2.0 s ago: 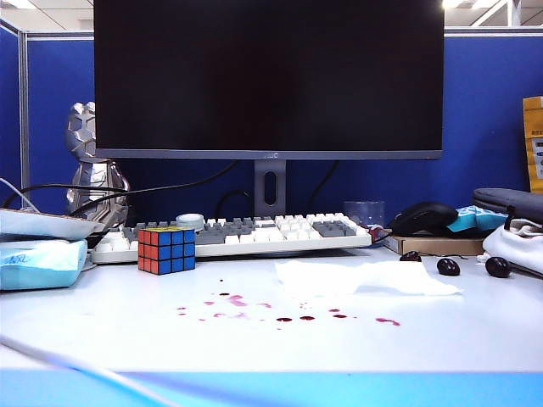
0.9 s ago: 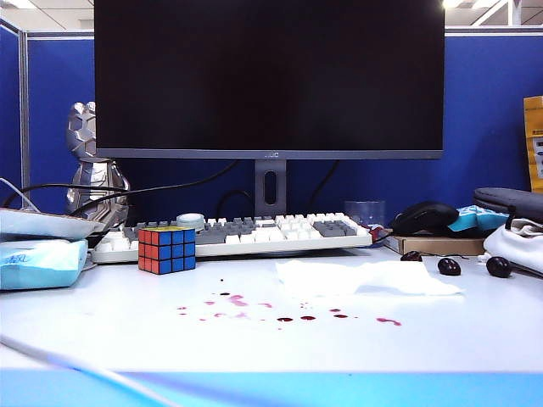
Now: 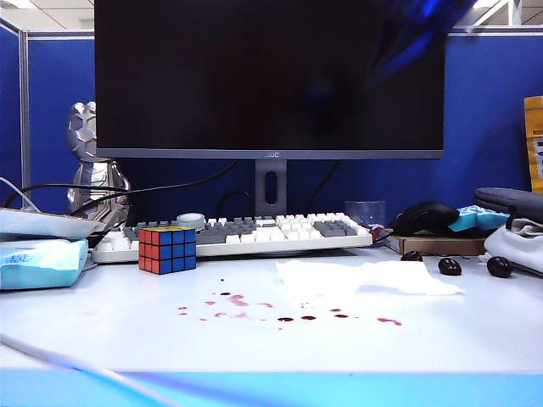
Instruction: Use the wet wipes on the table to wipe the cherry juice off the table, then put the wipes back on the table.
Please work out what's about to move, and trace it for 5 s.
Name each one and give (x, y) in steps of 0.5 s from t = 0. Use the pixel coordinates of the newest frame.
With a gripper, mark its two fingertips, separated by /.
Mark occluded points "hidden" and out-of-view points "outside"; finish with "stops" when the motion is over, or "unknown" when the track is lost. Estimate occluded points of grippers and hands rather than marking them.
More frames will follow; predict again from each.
white wet wipe: (361, 278) (361, 278) (362, 278) (365, 278) (350, 282) (342, 300) (318, 314) (345, 302) (313, 318) (287, 299) (273, 302)
robot's right gripper: (372, 72)/(373, 72) (336, 236)/(361, 240) (323, 261)/(367, 266) (348, 281)/(375, 279) (349, 263)/(350, 263) (336, 287)/(338, 287) (282, 324)/(284, 324) (353, 311)/(355, 310) (326, 332)/(328, 332) (248, 308)/(250, 308) (310, 303)/(311, 303)

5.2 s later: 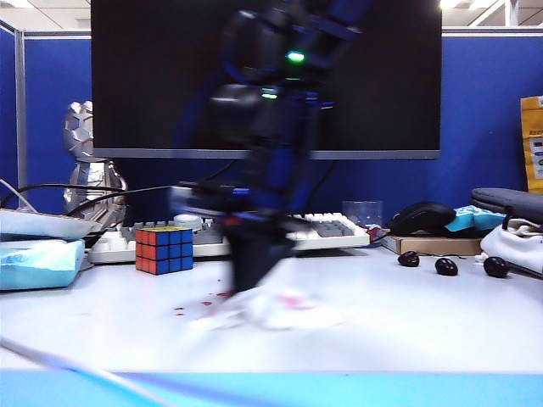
white wet wipe: (267, 305) (231, 307) (242, 292) (232, 305) (226, 305) (204, 299) (324, 295) (361, 291) (251, 285) (233, 271) (227, 265)
robot's right gripper: (242, 306)/(244, 306) (199, 313)/(201, 312) (254, 280)/(255, 280) (174, 326)/(176, 326) (245, 279)/(246, 279) (192, 314)/(194, 314) (353, 307)/(354, 307) (311, 320)/(312, 321) (226, 295)/(228, 295) (213, 278)/(215, 278) (255, 282)/(256, 282)

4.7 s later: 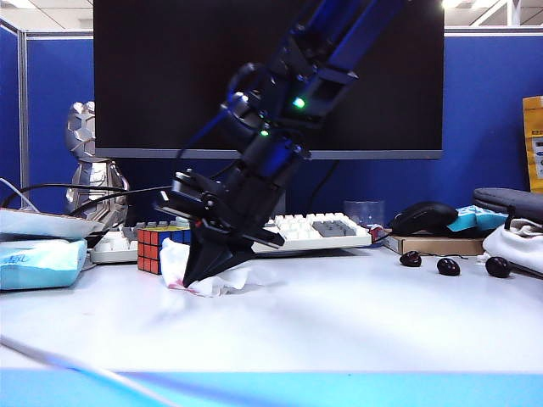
white wet wipe: (210, 271) (236, 262) (193, 269) (140, 297) (266, 288) (254, 298) (174, 320) (322, 317) (326, 286) (292, 270) (355, 278)
robot's right gripper: (190, 286)/(191, 287) (277, 276)/(279, 275) (155, 247)/(157, 248) (112, 282)/(113, 283) (286, 311)/(287, 311) (331, 299)/(333, 299) (200, 329)/(202, 330) (340, 362)/(342, 362) (409, 335)/(411, 335) (289, 276)/(290, 276) (368, 289)/(370, 289)

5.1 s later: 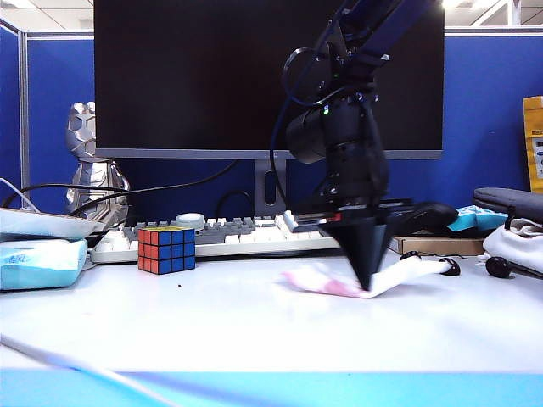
white wet wipe: (365, 279) (321, 270) (312, 281) (341, 280) (320, 270) (302, 262) (310, 273) stops
robot's right gripper: (367, 289)/(368, 289) (296, 258)/(297, 258) (321, 288)/(322, 288) (371, 303)/(373, 303) (306, 279)/(308, 279) (295, 260)/(300, 261) (286, 226)/(316, 231) (296, 188)/(297, 189) outside outside outside

